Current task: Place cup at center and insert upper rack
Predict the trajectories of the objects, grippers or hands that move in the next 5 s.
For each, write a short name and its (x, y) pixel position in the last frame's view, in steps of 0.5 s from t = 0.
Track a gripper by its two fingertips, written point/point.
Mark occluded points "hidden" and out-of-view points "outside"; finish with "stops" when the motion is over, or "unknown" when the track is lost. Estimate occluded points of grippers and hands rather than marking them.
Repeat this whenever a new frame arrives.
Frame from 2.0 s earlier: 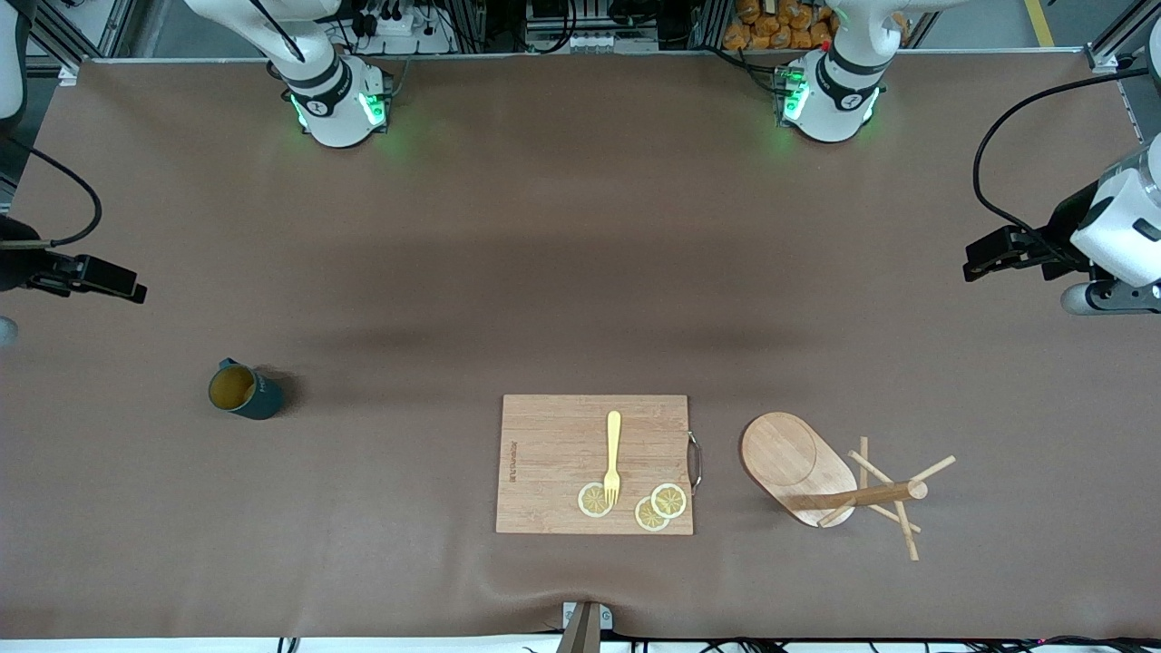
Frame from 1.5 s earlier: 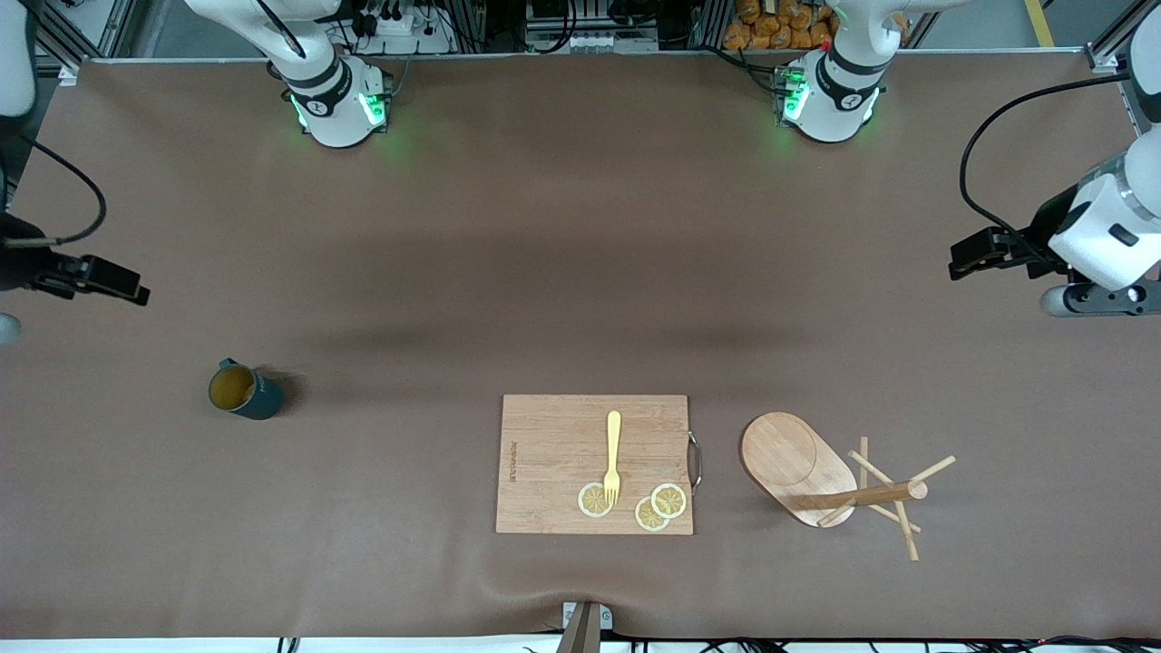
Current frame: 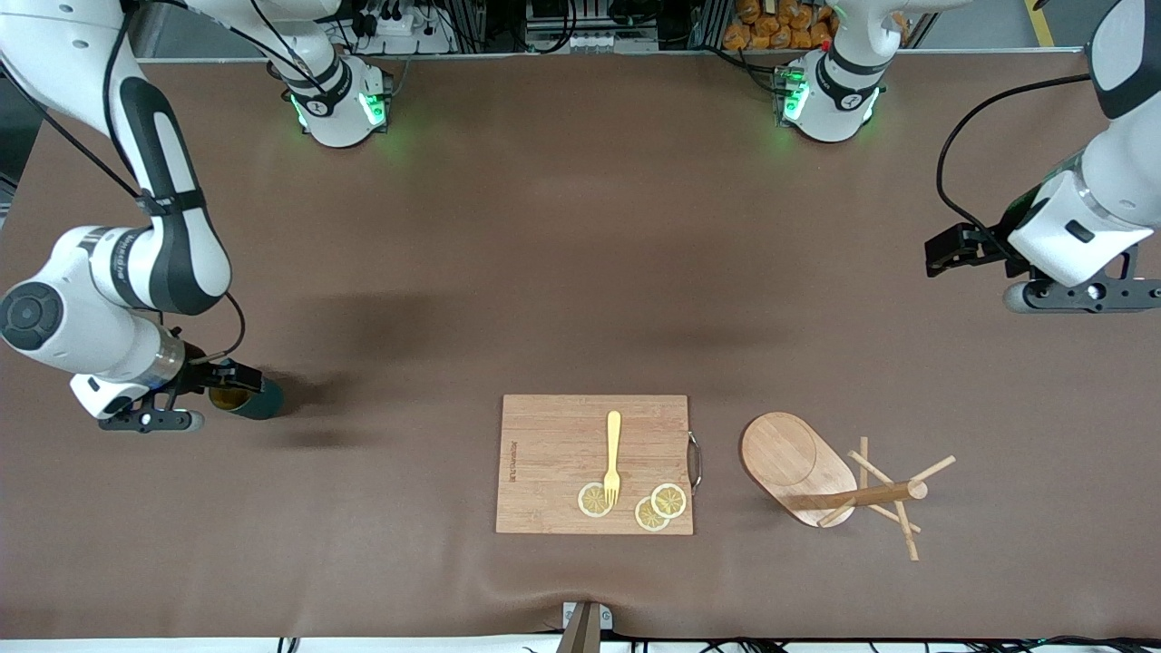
dark teal mug: (245, 390) (245, 390) (245, 390) (245, 393) (243, 405) (314, 390) (409, 367) (503, 344) (536, 308) (568, 273) (575, 264)
robot's left gripper: (931, 271)/(1004, 271) (916, 266)/(989, 266) (908, 263)/(981, 263) (917, 267)/(992, 267) (973, 274)/(1046, 266) (999, 275)/(1072, 264) (1005, 273)/(1079, 265) (1003, 272)/(1076, 264) (1003, 272)/(1076, 264) (1006, 272)/(1079, 264) (995, 271)/(1068, 265)
robot's right gripper: (202, 388)/(255, 387) (225, 389)/(275, 388) (240, 392)/(279, 391) (257, 393)/(264, 393) (253, 399)/(255, 399) (310, 410)/(312, 410) (419, 378)/(421, 377) (516, 324)/(518, 323) (570, 274)/(572, 273) (588, 248)/(590, 246) (594, 238)/(596, 237)

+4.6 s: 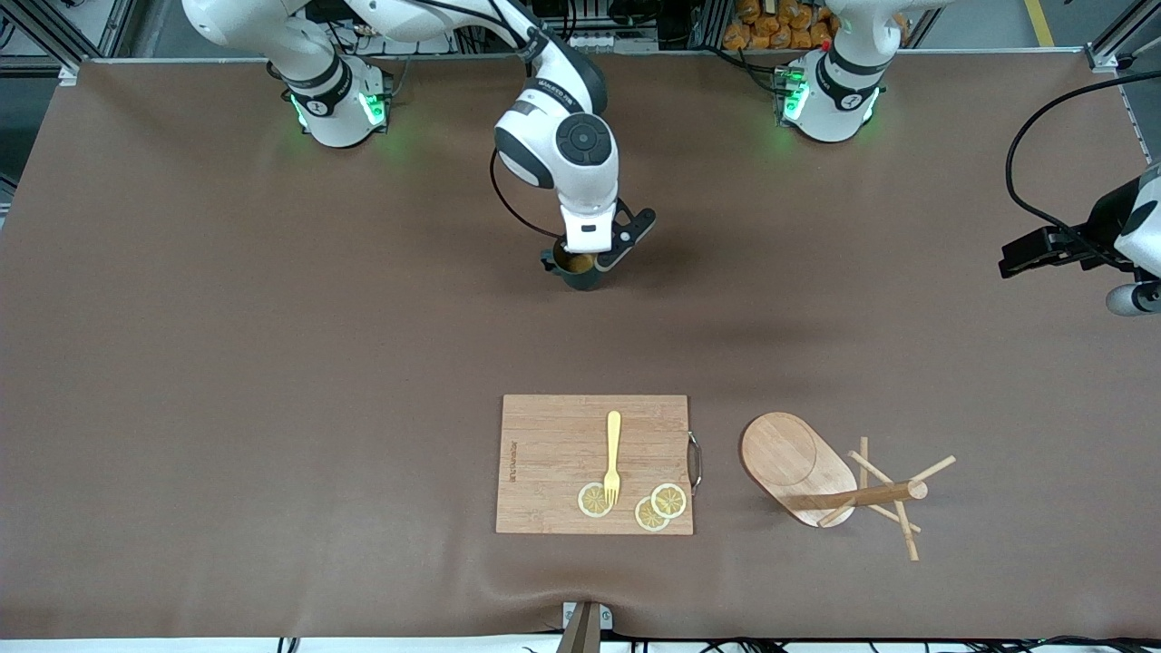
robot's left gripper: (1005, 272)/(1079, 264) (989, 271)/(1063, 265) (986, 266)/(1060, 260) (986, 265)/(1060, 260) (986, 265)/(1060, 260) (976, 265)/(1049, 259) (933, 263)/(1002, 251) (872, 256)/(937, 234) (715, 207)/(770, 171) (614, 194)/(656, 150) (564, 210)/(594, 166)
robot's right gripper: (590, 245)/(591, 244) (594, 239)/(595, 237) (589, 245)/(591, 244) (586, 250)/(595, 244) (581, 262)/(618, 236) (521, 273)/(571, 248) (320, 276)/(387, 262) (107, 303)/(181, 291) (19, 297)/(92, 296) (8, 297)/(88, 297) (36, 303)/(111, 301)

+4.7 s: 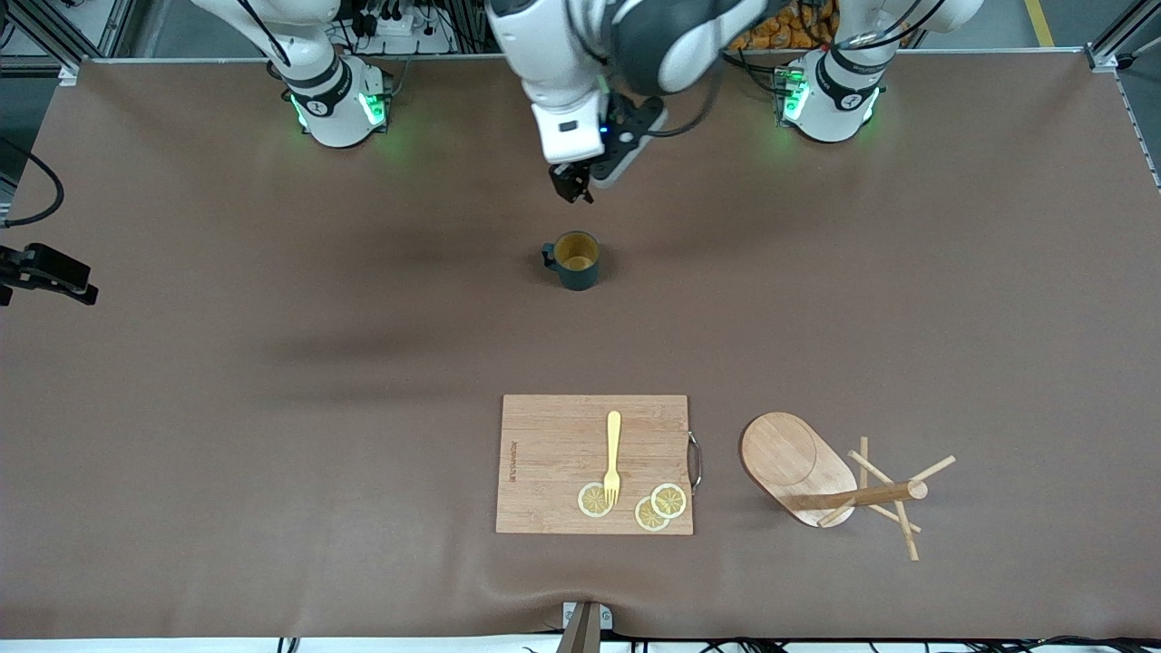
dark teal mug: (575, 259) (575, 259) (575, 259) (575, 259) (575, 259) (574, 259) (574, 259) (573, 261) (575, 272) (577, 284) (647, 335)
robot's left gripper: (590, 196)/(627, 152) (550, 219)/(580, 178) (525, 233)/(556, 197) (527, 245)/(557, 212) (535, 258)/(563, 225) (535, 265)/(561, 232) (544, 259)/(556, 244) (542, 254)/(548, 247) (524, 252)/(531, 244) (535, 272)/(543, 263) (617, 317)/(626, 307)
robot's right gripper: (12, 298)/(91, 298) (40, 304)/(114, 302) (40, 304)/(114, 303) (38, 305)/(112, 303) (41, 306)/(114, 306) (38, 306)/(112, 306) (29, 308)/(104, 308) (29, 308)/(104, 308) (26, 311)/(102, 311) stops

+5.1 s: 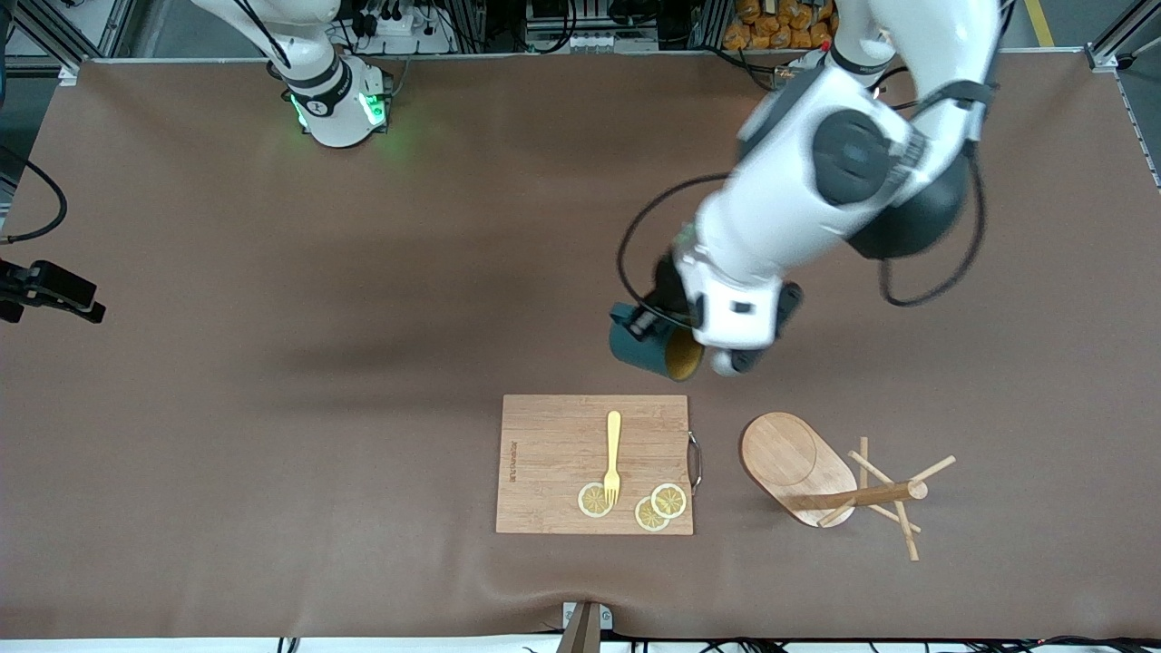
dark teal mug: (655, 341) (712, 383) (750, 413) (793, 440) (816, 446) (833, 445) (843, 446) (848, 450) (857, 454) (851, 467) (849, 470)
robot's left gripper: (626, 323)/(635, 313) (710, 367)/(716, 356) (762, 401)/(765, 390) (814, 431)/(814, 419) (844, 446)/(842, 434) (860, 440)/(858, 429) (876, 440)/(873, 429) (878, 444)/(874, 433) (886, 448)/(883, 437) (898, 458)/(888, 432) (922, 467)/(902, 420)

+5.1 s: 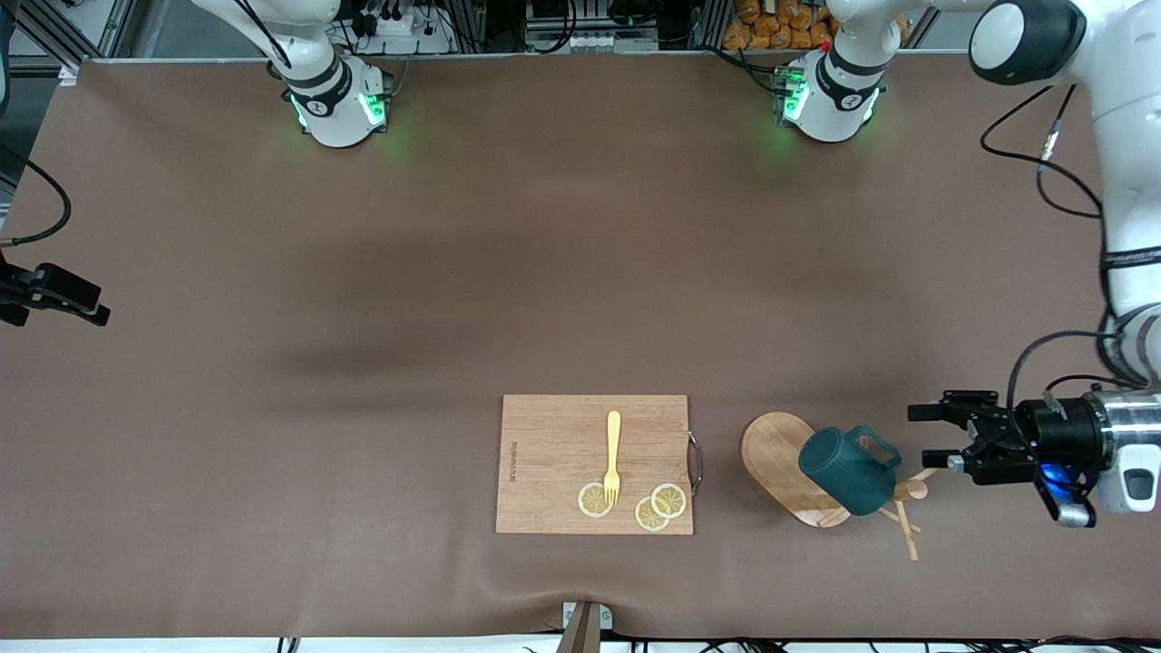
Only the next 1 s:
robot's left gripper: (924, 459)/(908, 415) (904, 398)/(932, 377) (904, 309)/(974, 303)

